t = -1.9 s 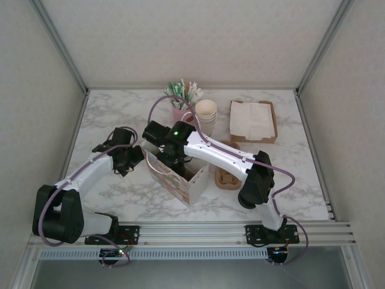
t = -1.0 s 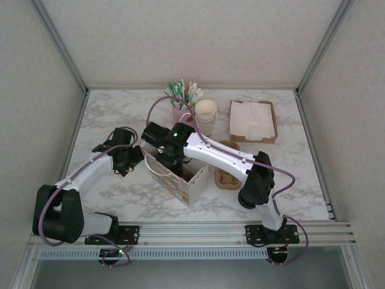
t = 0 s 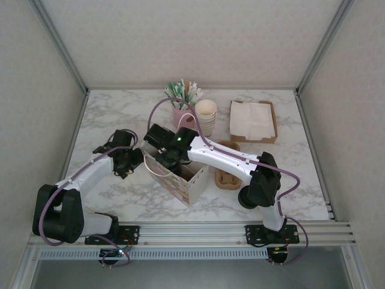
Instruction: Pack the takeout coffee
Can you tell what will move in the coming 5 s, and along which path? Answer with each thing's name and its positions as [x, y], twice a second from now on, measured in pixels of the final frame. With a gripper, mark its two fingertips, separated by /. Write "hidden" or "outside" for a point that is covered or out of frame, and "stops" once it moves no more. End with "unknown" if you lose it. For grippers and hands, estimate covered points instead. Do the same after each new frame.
robot's right gripper: [161, 164]/[173, 155] [159, 163]/[171, 155] [162, 164]/[174, 155] [163, 163]/[175, 154] [162, 165]/[174, 157] [164, 168]/[175, 161] [164, 170]/[176, 162] [164, 169]/[177, 160] [159, 160]/[177, 149] [158, 145]/[177, 135] [168, 117]/[184, 110]

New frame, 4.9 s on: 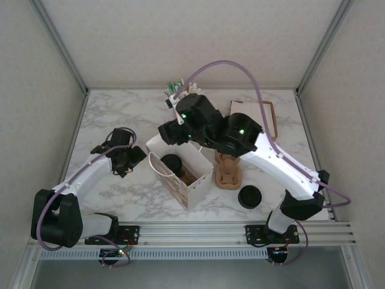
robot's left gripper: [125, 169]/[138, 156] [123, 151]/[136, 142] [133, 104]/[140, 101] [155, 80]/[161, 78] [160, 89]/[164, 88] [161, 91]/[162, 91] [161, 88]/[161, 88] [161, 92]/[166, 90] stops
robot's right gripper: [164, 127]/[180, 119] [194, 91]/[207, 89] [211, 112]/[221, 112] [217, 118]/[227, 118] [215, 120]/[225, 120] stops

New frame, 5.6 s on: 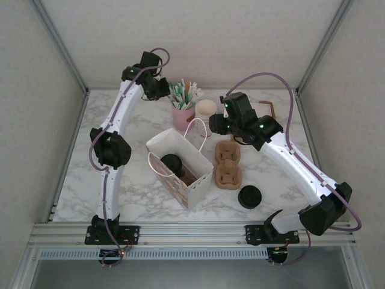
green wrapped straw: [176, 102] [175, 98] [169, 90] [158, 81] [158, 88] [167, 96] [177, 102] [182, 103] [184, 106] [186, 130] [186, 153]
robot's left gripper: [163, 94]/[165, 93] [164, 88]/[164, 88] [156, 77]/[156, 77] [139, 65]/[139, 65] [131, 77]/[131, 77] [153, 90]/[153, 90] [159, 94]/[159, 94] [162, 94]/[162, 94] [102, 91]/[129, 85] [104, 113]/[129, 101] [114, 118]/[138, 105]
robot's right gripper: [213, 121]/[224, 121] [214, 121]/[224, 121] [214, 121]/[225, 120] [216, 117]/[231, 115] [196, 114]/[209, 96] [167, 114]/[171, 100] [166, 107]/[171, 95] [168, 102]/[168, 100] [179, 96]/[180, 95] [187, 101]/[188, 101] [172, 133]/[173, 133]

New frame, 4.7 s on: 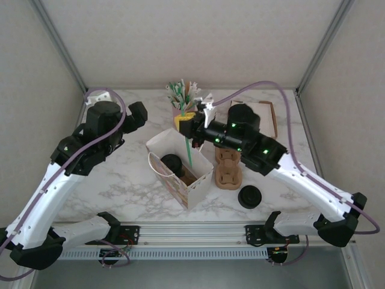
green wrapped straw: [186, 139] [186, 159] [192, 170] [196, 175] stops
robot's left gripper: [109, 117]/[133, 105] [116, 118]/[140, 106] [119, 118]/[142, 106] [121, 119]/[145, 108] [124, 119]/[147, 110] stops
robot's right gripper: [175, 120]/[175, 119] [174, 144]/[175, 143] [176, 143]/[179, 140] [183, 125]/[188, 120] [235, 93]/[249, 95] [258, 135]/[264, 146] [259, 136]/[263, 146] [257, 133]/[259, 142] [257, 130]/[258, 136] [256, 129]/[257, 135] [259, 123]/[259, 123]

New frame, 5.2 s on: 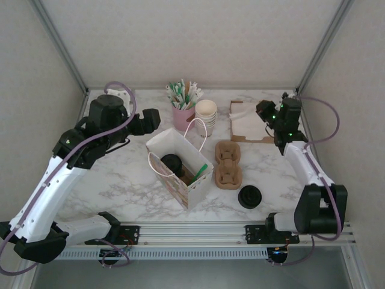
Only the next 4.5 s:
white paper napkin: [251, 118] [229, 101] [207, 99] [191, 114] [185, 122] [184, 126] [185, 129] [183, 135] [185, 142] [187, 148]
robot's left gripper: [127, 115]/[151, 111] [139, 105]/[162, 108] [153, 106]/[175, 123] [159, 106]/[179, 132] [162, 106]/[180, 134] [166, 110]/[178, 130] [172, 120]/[174, 124] [165, 128]/[166, 128] [168, 136]/[168, 136] [173, 139]/[173, 139]
robot's right gripper: [259, 104]/[259, 104] [236, 80]/[237, 80] [207, 99]/[207, 99] [190, 114]/[190, 114] [176, 127]/[176, 127] [175, 125]/[175, 125] [180, 129]/[180, 129] [184, 136]/[190, 123] [194, 128]/[205, 114] [196, 125]/[210, 112]

